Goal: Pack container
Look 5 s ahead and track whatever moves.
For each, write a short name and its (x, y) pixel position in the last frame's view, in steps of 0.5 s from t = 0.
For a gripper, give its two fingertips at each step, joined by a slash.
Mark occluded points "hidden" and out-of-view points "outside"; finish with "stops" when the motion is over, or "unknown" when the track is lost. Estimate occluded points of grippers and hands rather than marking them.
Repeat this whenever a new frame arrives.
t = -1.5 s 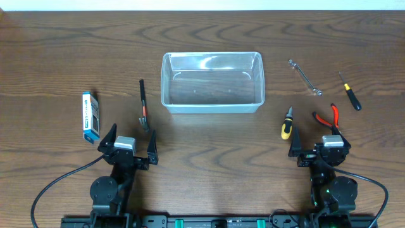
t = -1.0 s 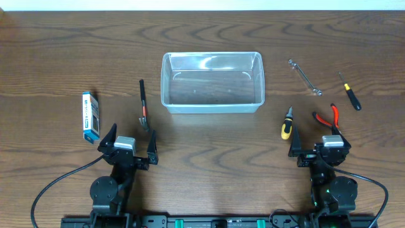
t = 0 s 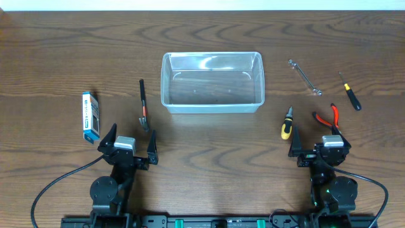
robot's left gripper: (120, 126)/(154, 132) (120, 126)/(154, 132) (120, 126)/(154, 131) (112, 140)/(146, 139) (113, 137)/(148, 136) stops
robot's right gripper: (295, 127)/(331, 126) (295, 127)/(331, 126) (289, 129)/(321, 128) (295, 145)/(329, 149) (296, 124)/(332, 132) (289, 107)/(320, 121) (282, 114)/(311, 126) (280, 111)/(309, 123) (278, 122)/(306, 134) (277, 117)/(304, 128) (276, 118)/(303, 130)

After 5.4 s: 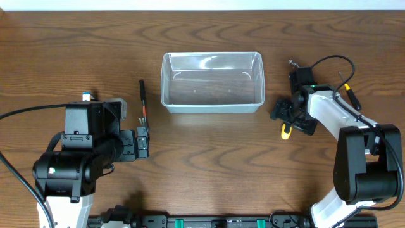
stubby yellow and black screwdriver: (287, 124) (287, 124) (287, 124) (288, 124) (289, 124) (289, 123) (293, 113) (299, 95) (271, 68) hidden (235, 98)
robot's left gripper: (113, 136)/(148, 135) (113, 136)/(148, 136) (113, 136)/(148, 136) (113, 136)/(148, 136) (113, 138)/(148, 137) (113, 138)/(148, 137) (113, 138)/(148, 137) (113, 138)/(148, 138) (109, 138)/(145, 136) (103, 132)/(140, 128) (103, 132)/(140, 128)
robot's right gripper: (277, 119)/(301, 130) (281, 121)/(297, 129) (284, 123)/(293, 128) (285, 125)/(292, 128) (286, 125)/(292, 128) (287, 125)/(293, 128) (288, 116)/(294, 118) (294, 88)/(301, 89) (251, 64)/(256, 59) (231, 73)/(234, 68) (230, 97)/(231, 92)

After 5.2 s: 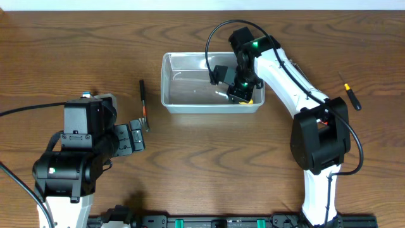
robot's right gripper: (232, 103)/(233, 98) (233, 105)/(234, 100) (230, 98)/(232, 93) (231, 106)/(233, 101) (229, 109)/(235, 95) (242, 82)/(259, 59) (323, 56)/(357, 44) (308, 76)/(333, 64) (301, 83)/(324, 71) (297, 87)/(319, 76) (302, 85)/(315, 79)

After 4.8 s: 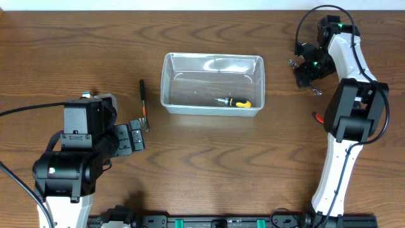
silver wrench: (305, 77) (305, 77) (305, 77) (306, 77) (291, 37) (223, 74) (220, 90) stops
robot's right gripper: (300, 86)/(316, 78) (305, 83)/(311, 81) (307, 82)/(308, 82) (307, 82)/(307, 82) (286, 40)/(286, 40) (224, 80)/(224, 80) (224, 93)/(225, 91) (227, 94)/(229, 86) (307, 52)/(345, 40) (366, 87)/outside (342, 105)/(373, 118)

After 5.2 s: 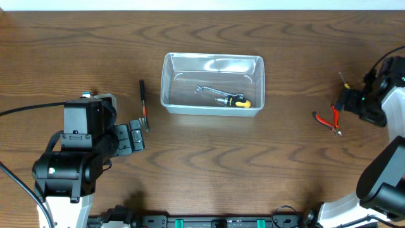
red-handled pliers: (330, 120) (330, 120) (330, 120) (330, 120) (330, 120) (313, 101) (291, 76) (272, 60) (260, 72) (248, 85) (243, 90)
robot's right gripper: (336, 106)/(367, 117) (326, 110)/(354, 120) (324, 112)/(352, 121) (327, 115)/(348, 122) (333, 118)/(341, 121) (336, 119)/(338, 120) (323, 106)/(323, 106) (247, 59)/(248, 59) (227, 80)/(228, 80) (241, 86)/(241, 85) (239, 88)/(243, 83)

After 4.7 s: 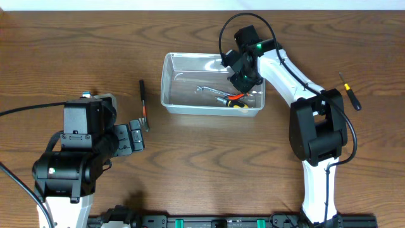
robot's right gripper: (240, 87)/(242, 85) (239, 88)/(244, 83) (250, 61)/(276, 44) (343, 55)/(383, 56) (357, 108)/(402, 114) (363, 96)/(398, 96) (346, 91)/(375, 85) (337, 99)/(363, 94) (339, 99)/(365, 93) (338, 99)/(364, 94) (341, 99)/(359, 96)

